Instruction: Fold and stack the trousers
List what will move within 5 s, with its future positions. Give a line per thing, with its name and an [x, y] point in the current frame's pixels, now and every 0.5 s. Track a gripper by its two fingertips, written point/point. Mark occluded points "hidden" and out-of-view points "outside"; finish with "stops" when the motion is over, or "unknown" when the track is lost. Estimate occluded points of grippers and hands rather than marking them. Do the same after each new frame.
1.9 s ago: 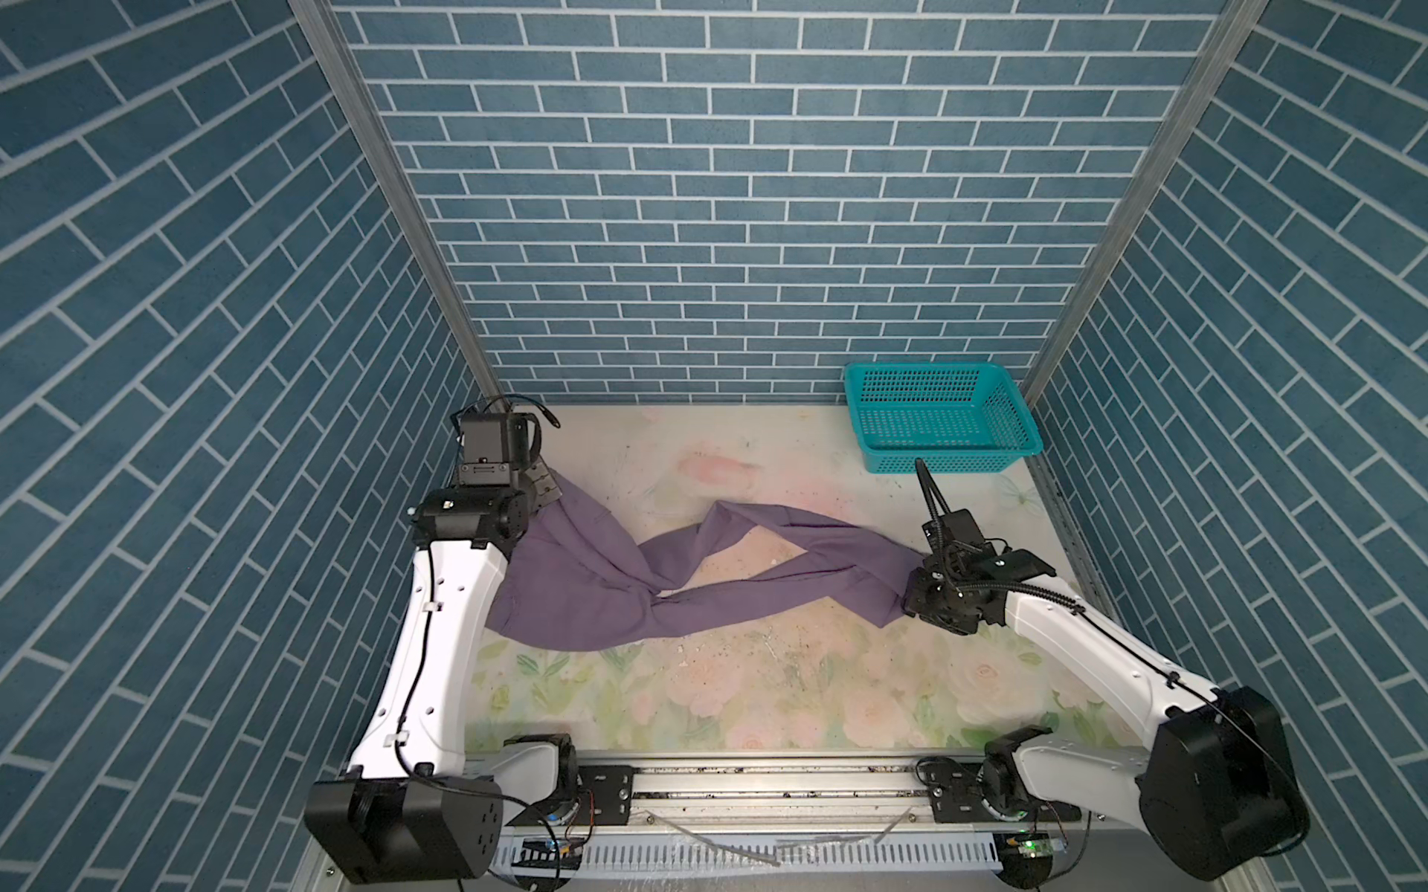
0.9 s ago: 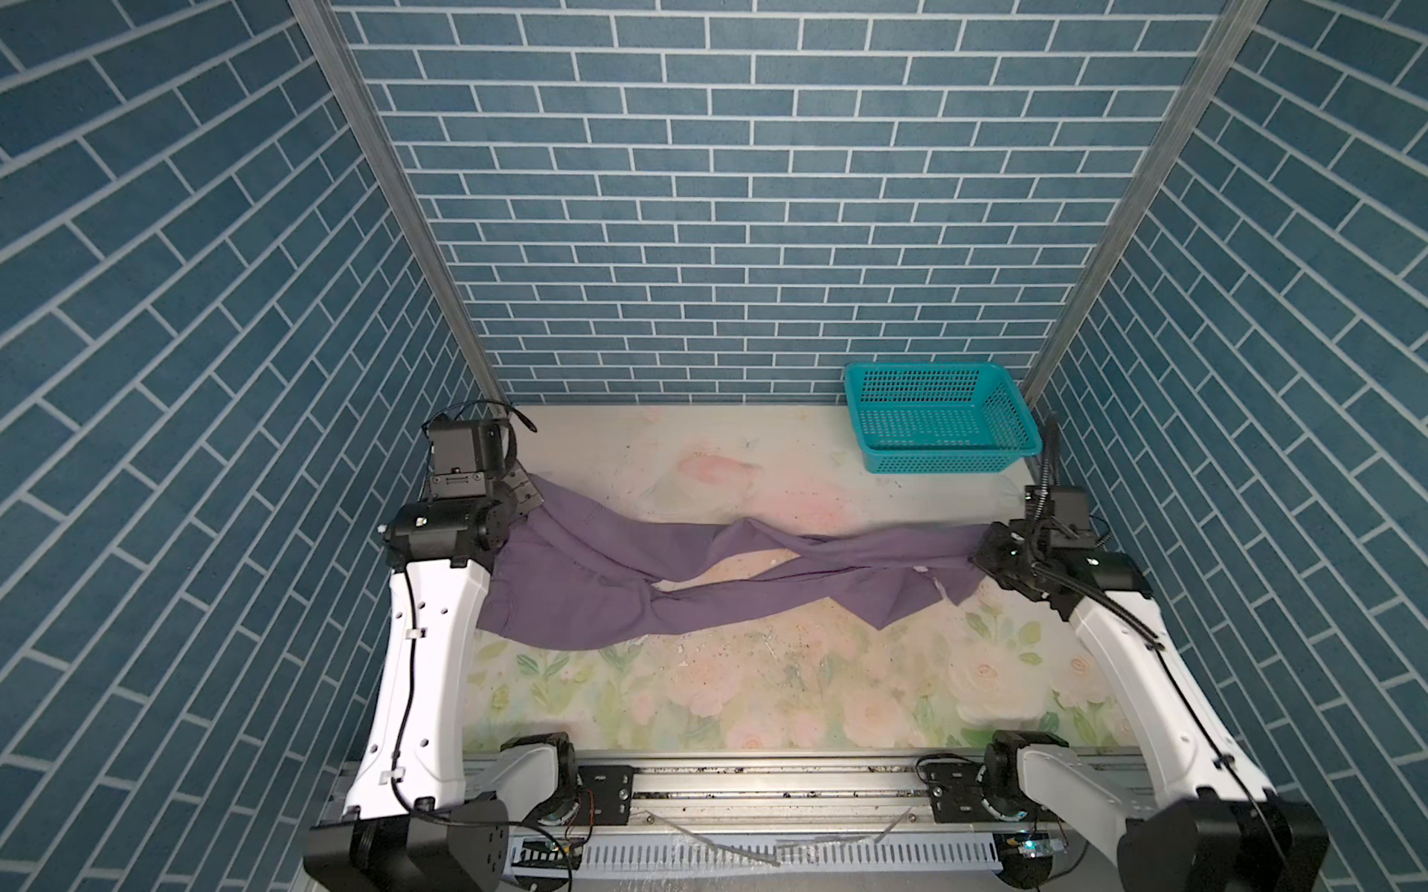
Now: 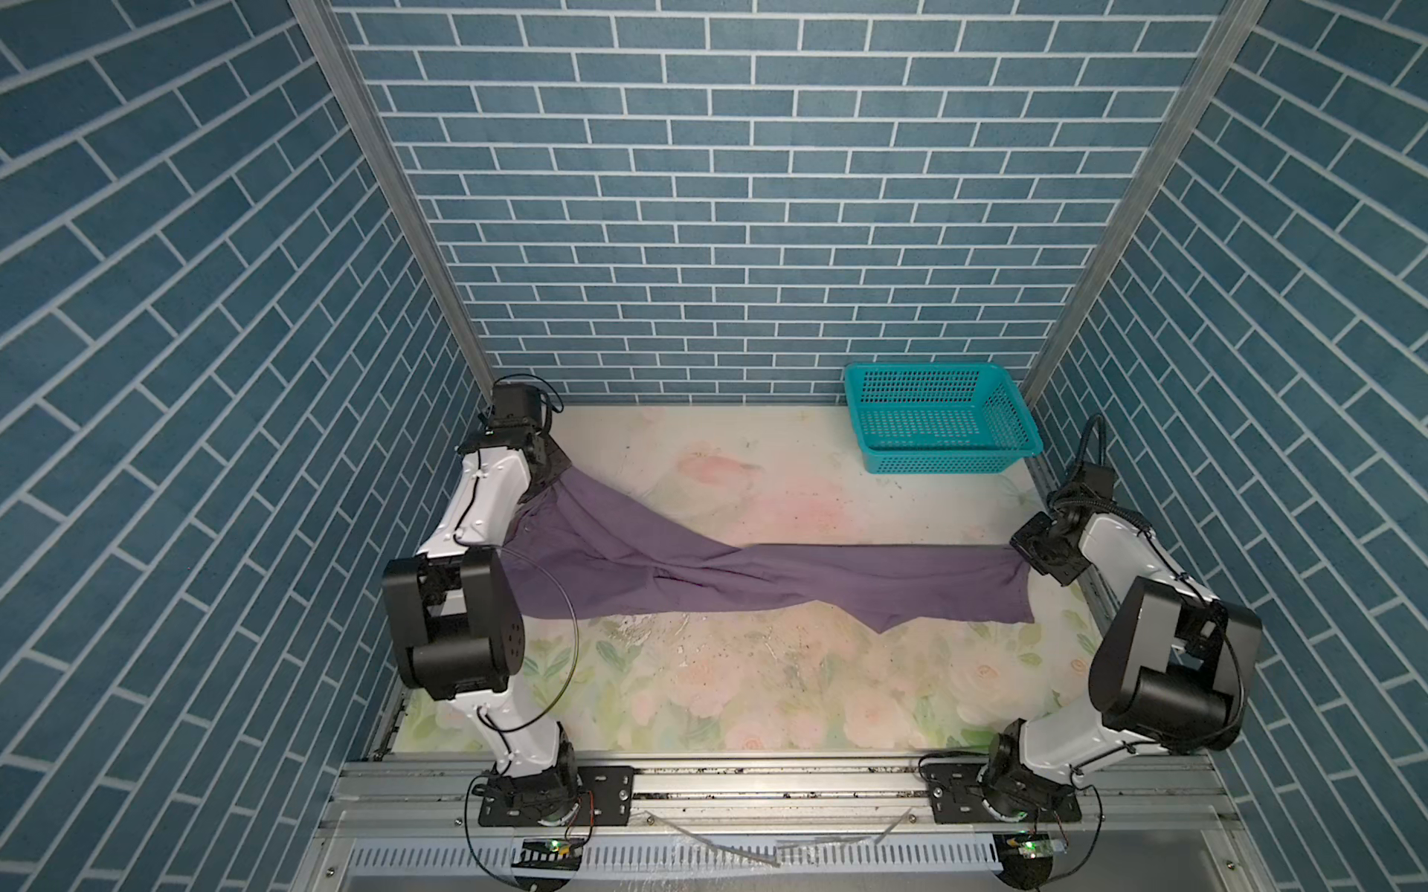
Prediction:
purple trousers: [710, 562] [710, 560] [712, 560] [712, 560] [712, 560] [726, 550] [741, 540] stops
robot's left gripper: [541, 475]/[543, 473] [535, 468]/[548, 458] [501, 455]/[524, 435] [541, 510]/[559, 493] [553, 511]/[563, 501] [554, 500]/[561, 494] [552, 493]/[566, 482] [554, 490]/[586, 471] [533, 527]/[560, 506] [528, 602]/[562, 575] [535, 607]/[560, 587]
robot's right gripper: [1030, 557]/[1031, 557] [1025, 537]/[1045, 555] [1008, 591]/[1025, 604] [979, 614]/[1004, 636] [990, 607]/[991, 608] [1040, 531]/[1040, 532] [1038, 507]/[1038, 508] [1027, 491]/[1044, 504] [920, 576]/[947, 583] [873, 606]/[895, 609] [921, 569]/[921, 569]

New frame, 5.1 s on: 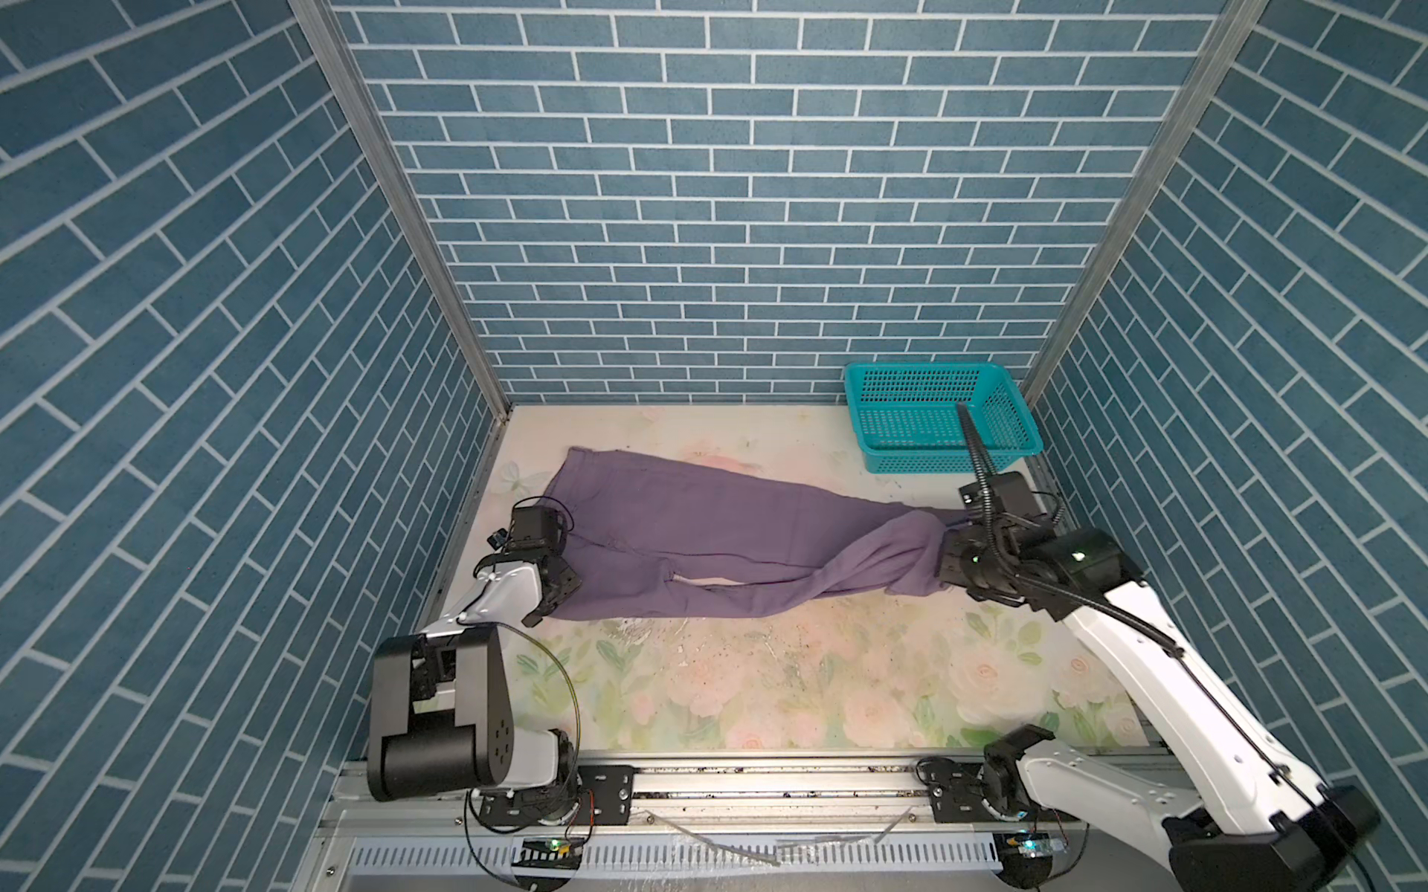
purple trousers: [736, 537] [776, 557] [778, 559] [780, 561] [774, 569] [751, 591] stops
robot's left gripper: [537, 607]/[560, 587] [537, 607]/[563, 585] [524, 616]/[557, 585] [544, 620]/[563, 603] [528, 577]/[530, 575] [480, 611]/[489, 598] [487, 604]/[529, 554] [547, 566]/[575, 540] [551, 576]/[580, 546] [548, 580]/[576, 550] [543, 566]/[572, 534]
robot's right gripper: [951, 560]/[952, 561] [1064, 591]/[1065, 592] [1039, 632]/[1040, 633] [1019, 629]/[1020, 630] [1027, 628]/[1027, 629] [1012, 634]/[1013, 635] [1030, 580]/[1062, 610] [978, 616]/[981, 617] [965, 639]/[990, 661] [1033, 578]/[1056, 602] [1044, 550]/[1059, 564]

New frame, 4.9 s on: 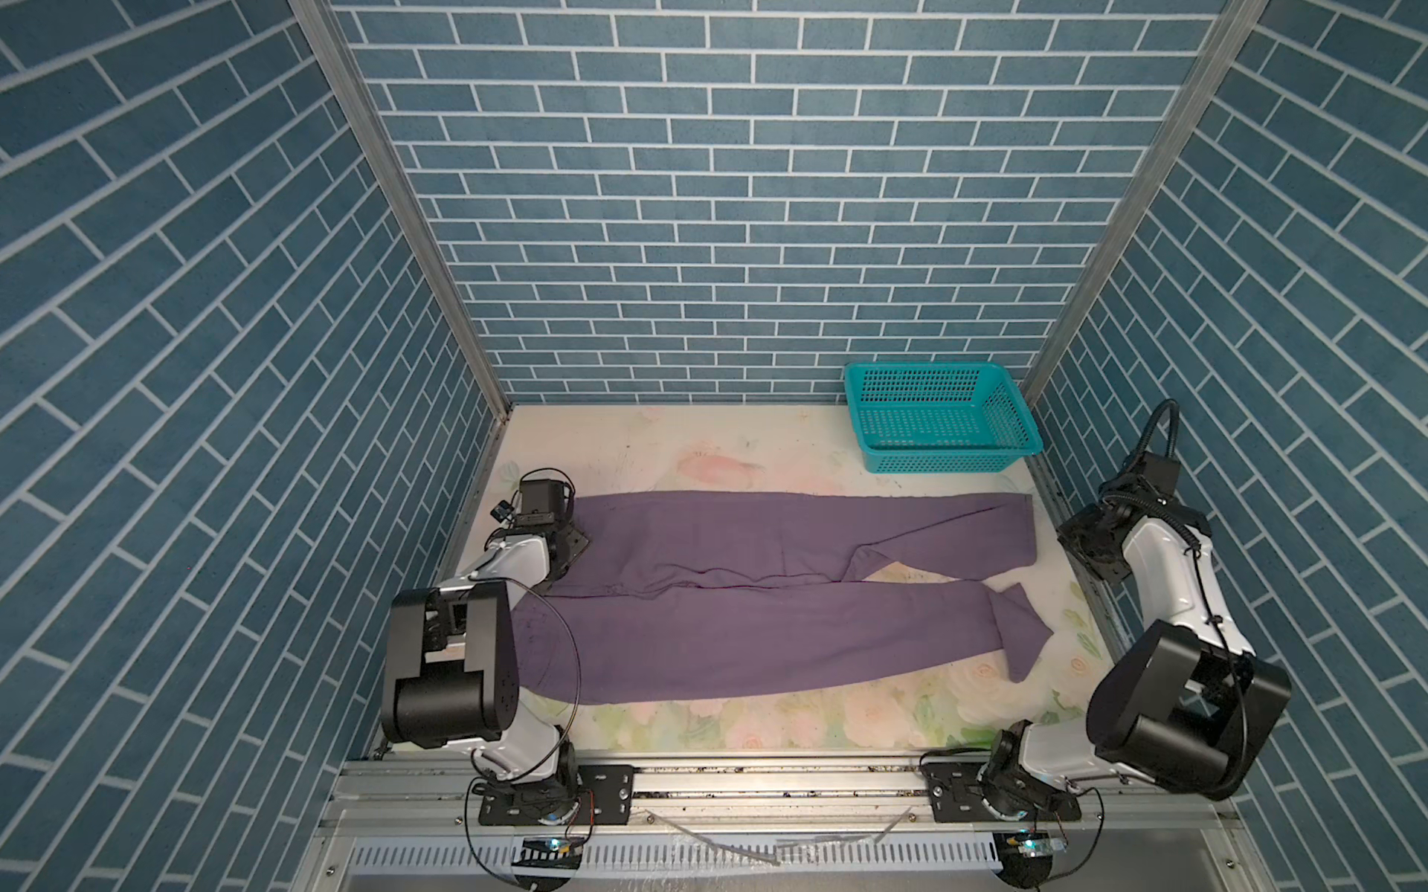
robot's left gripper: [545, 571]/[573, 540] [549, 574]/[579, 542] [555, 597]/[585, 562] [563, 591]/[591, 558] [563, 585]/[592, 551] [567, 595]/[596, 562] [568, 593]/[596, 561] [570, 595]/[599, 563] [561, 582]/[586, 557] [561, 585]/[588, 560] [570, 592]/[598, 566]
robot's right gripper: [1069, 544]/[1085, 560] [951, 616]/[957, 620] [1029, 602]/[1031, 604] [1031, 566]/[1033, 568] [981, 631]/[1016, 655] [1041, 607]/[1041, 607] [1059, 593]/[1059, 593] [1075, 602]/[1075, 602] [1060, 562]/[1068, 568] [1050, 565]/[1075, 586] [1016, 610]/[1068, 654]

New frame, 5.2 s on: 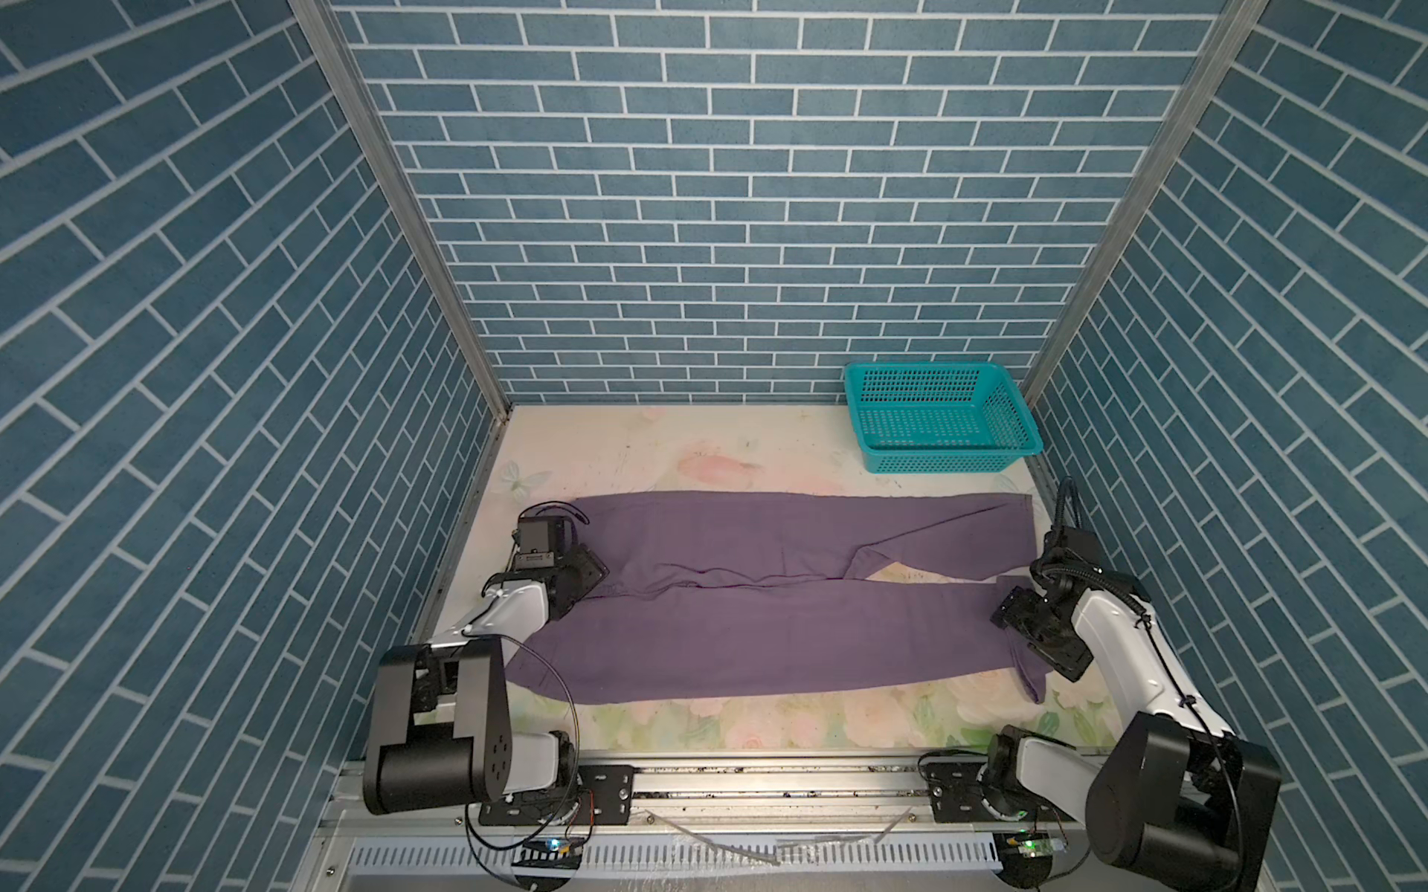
robot's left gripper: [572, 592]/[600, 565] [574, 589]/[601, 563] [574, 589]/[601, 563] [569, 593]/[599, 565] [553, 605]/[592, 568] [534, 681]/[581, 635] [562, 661]/[563, 660] [495, 657]/[508, 637] [515, 608]/[555, 569] [545, 607]/[584, 572] [549, 601]/[590, 566]
robot's right gripper: [1006, 627]/[1055, 664] [1008, 653]/[1025, 664] [1042, 594]/[1043, 594] [1020, 649]/[1051, 672] [1000, 632]/[1033, 659] [1001, 604]/[1023, 623] [994, 594]/[1015, 614] [994, 596]/[1021, 620] [963, 623]/[998, 640] [1005, 618]/[1006, 619] [1078, 607]/[1108, 633]

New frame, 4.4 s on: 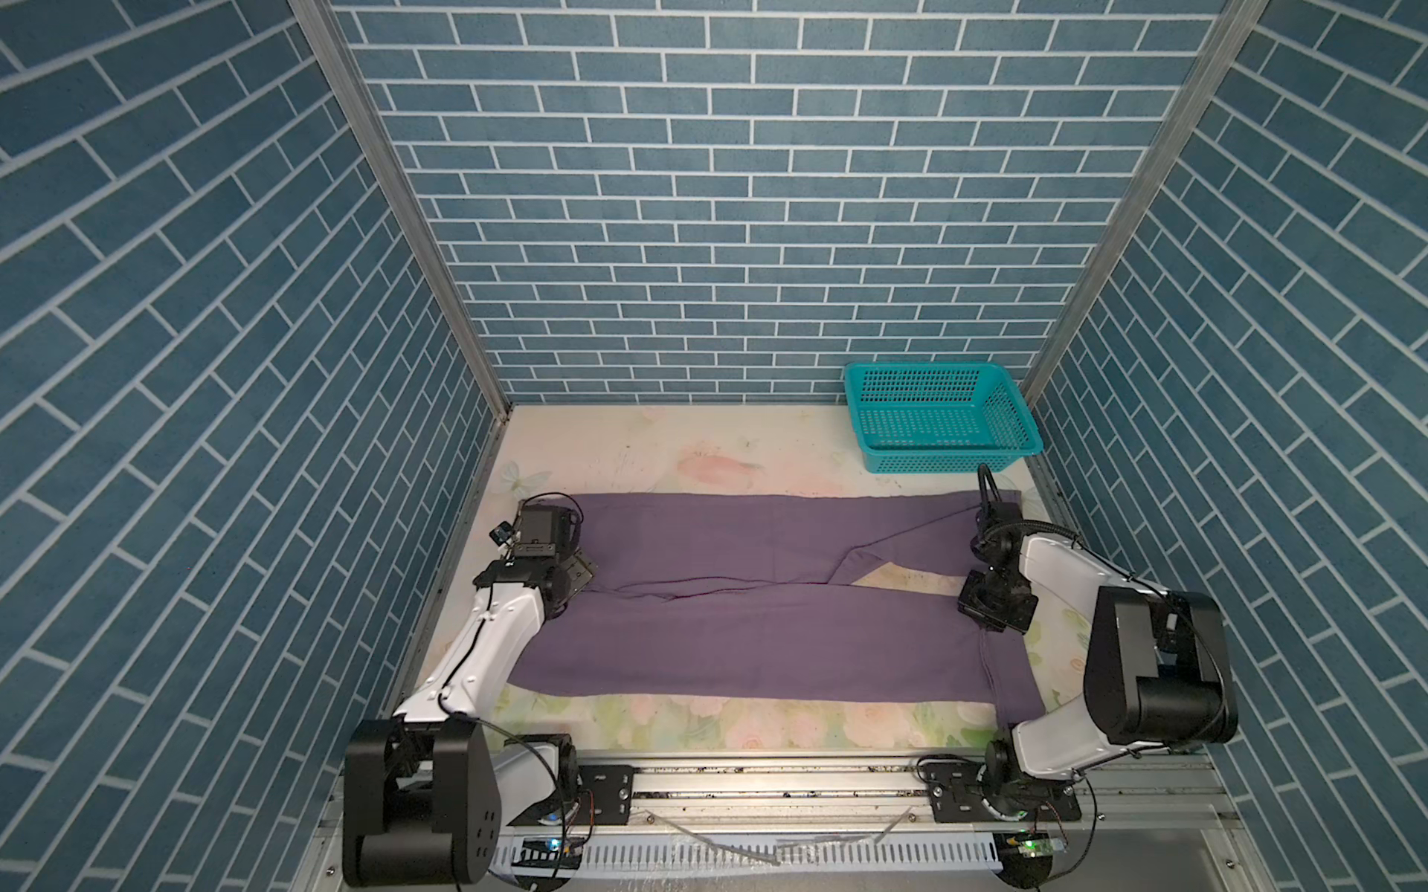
purple trousers: [747, 600] [766, 602] [785, 604] [783, 607] [754, 609] stops
robot's left gripper: [539, 605]/[579, 569] [549, 602]/[588, 568] [537, 616]/[584, 579] [517, 654]/[557, 618] [504, 635]/[505, 635] [492, 643]/[517, 605] [518, 586]/[553, 549] [520, 571]/[558, 535] [532, 561]/[568, 528] [540, 561]/[577, 531] [542, 564]/[580, 535]
robot's right gripper: [985, 626]/[986, 626] [1082, 612]/[1113, 638] [1010, 584]/[1034, 601] [975, 559]/[1001, 578] [963, 557]/[989, 576] [984, 565]/[984, 566] [1017, 547]/[1043, 564] [1015, 580]/[1036, 596] [1016, 543]/[1017, 544] [1017, 530]/[1021, 534] [1012, 520]/[1028, 536]

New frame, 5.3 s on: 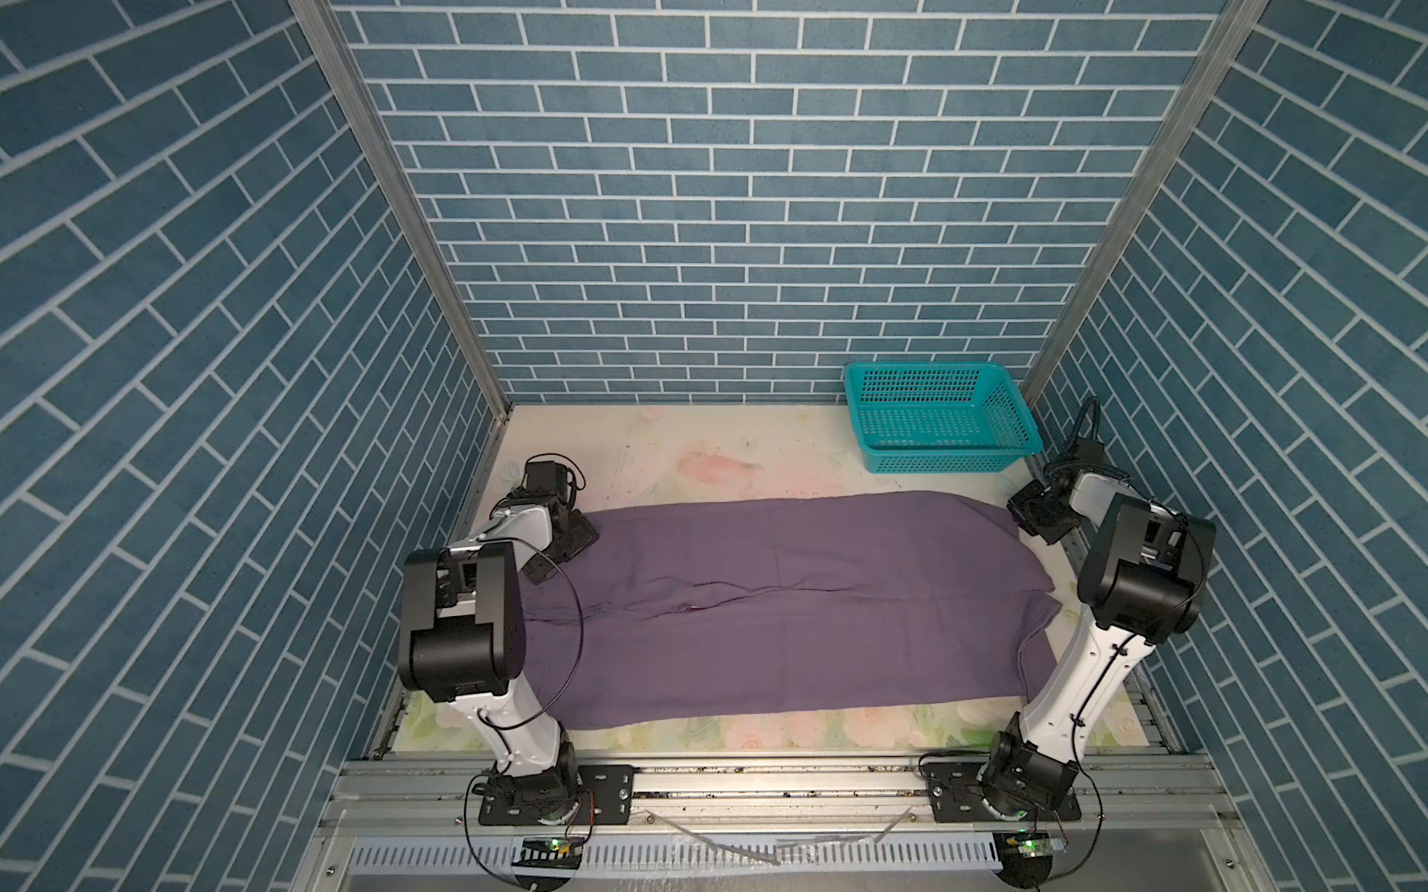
robot's left gripper: [545, 568]/[582, 540] [543, 568]/[580, 540] [541, 566]/[579, 537] [531, 565]/[568, 536] [532, 641]/[577, 601] [561, 662]/[599, 625] [576, 656]/[609, 624] [574, 639]/[609, 608] [572, 627]/[600, 601] [568, 638]/[596, 610] [561, 672]/[597, 634]
robot's right gripper: [1015, 518]/[1018, 521] [1026, 502]/[1027, 502] [1033, 467]/[1046, 479] [1002, 491]/[1034, 515] [998, 590]/[1047, 636] [1019, 642]/[1038, 665] [1024, 617]/[1039, 632] [1033, 572]/[1049, 585] [1024, 626]/[1058, 668] [1030, 639]/[1059, 693] [1049, 659]/[1050, 660]

